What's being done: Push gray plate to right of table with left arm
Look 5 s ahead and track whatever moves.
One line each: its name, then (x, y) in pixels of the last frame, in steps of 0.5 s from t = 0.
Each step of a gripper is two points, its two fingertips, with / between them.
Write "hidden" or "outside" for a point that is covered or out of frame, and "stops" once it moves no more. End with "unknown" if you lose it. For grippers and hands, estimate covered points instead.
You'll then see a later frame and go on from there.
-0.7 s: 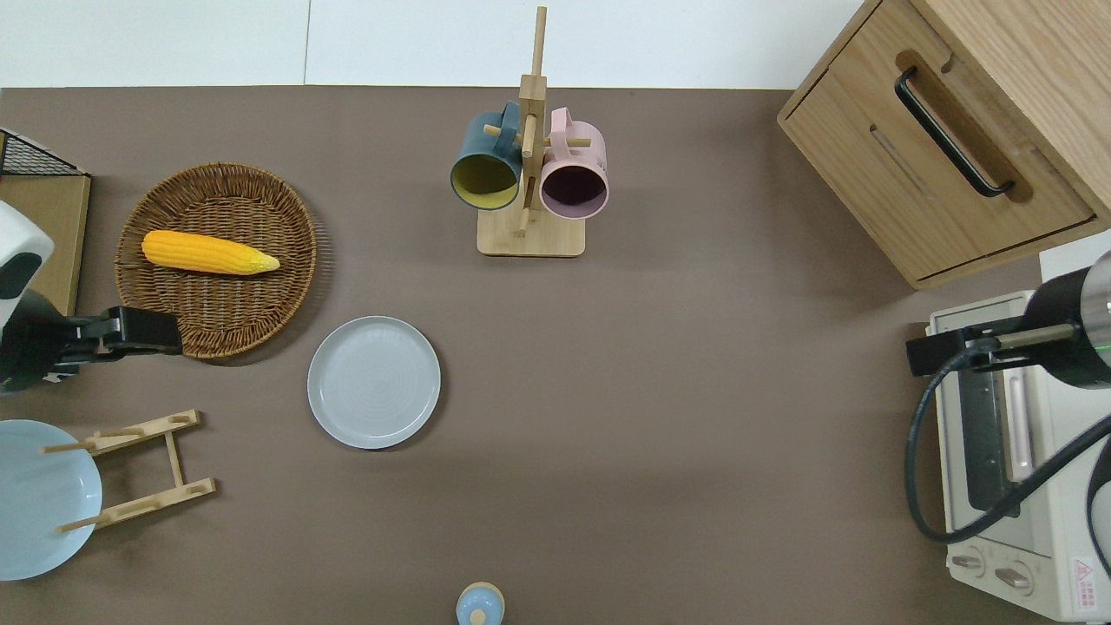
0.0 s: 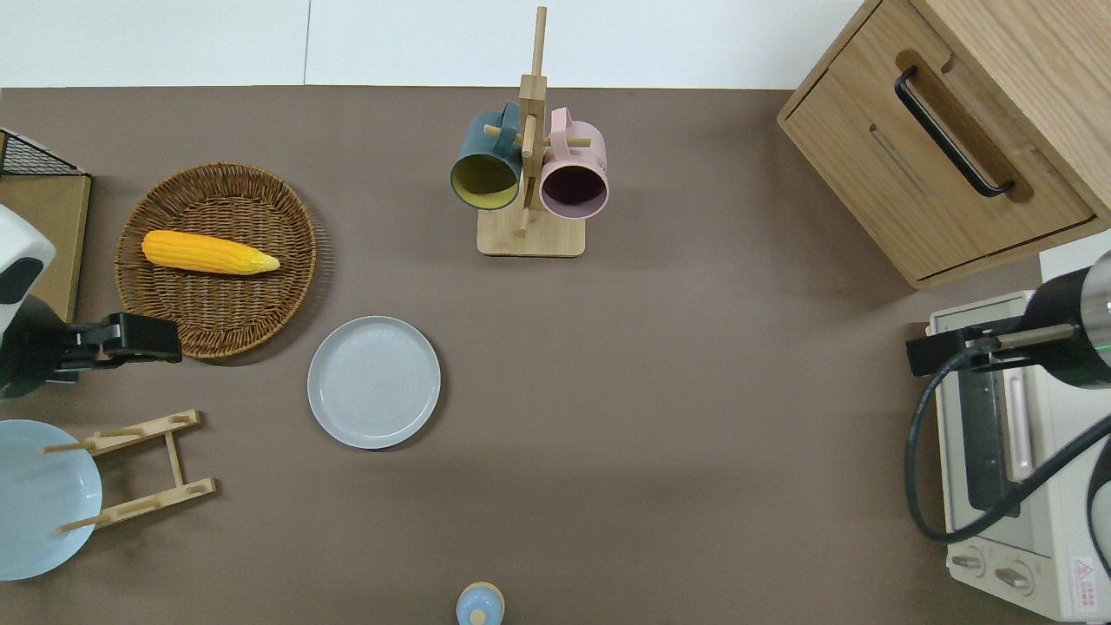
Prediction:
gray plate: (373, 382) (373, 382) (373, 382) (373, 382) (373, 382) (373, 382) (373, 382) (373, 382) (376, 382) (400, 387) (465, 402)
robot's left gripper: (175, 352)/(78, 371) (177, 354)/(80, 374) (198, 364)/(106, 383) (236, 373)/(155, 391) (274, 382)/(204, 400) (316, 392)/(256, 412) (346, 399)/(292, 419) (335, 407)/(319, 412) (329, 408)/(321, 411) (344, 407)/(336, 410) (394, 417)/(387, 420)

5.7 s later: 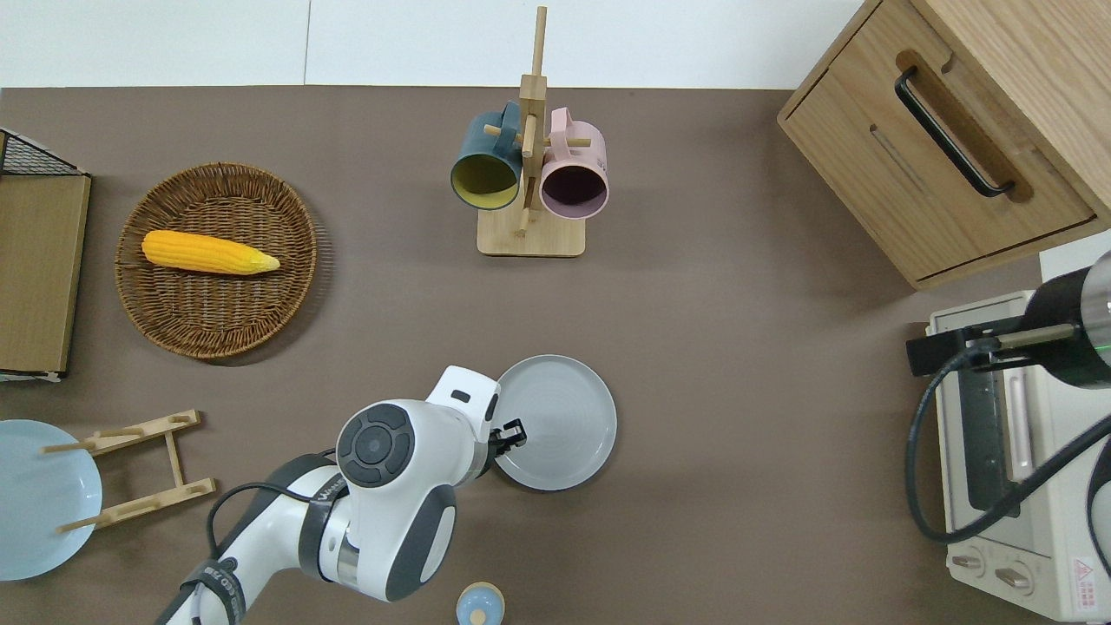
gray plate: (552, 422) (585, 435) (607, 430) (638, 426) (654, 430) (671, 434) stops
robot's left gripper: (500, 447)/(494, 451) (535, 462)/(528, 465) (554, 454)/(549, 457) (588, 447)/(583, 449) (615, 454)/(610, 456) (637, 462)/(604, 479) (558, 439)/(499, 465) (396, 394)/(328, 417) (278, 354)/(204, 384) (178, 324)/(92, 363) (177, 335)/(78, 361)

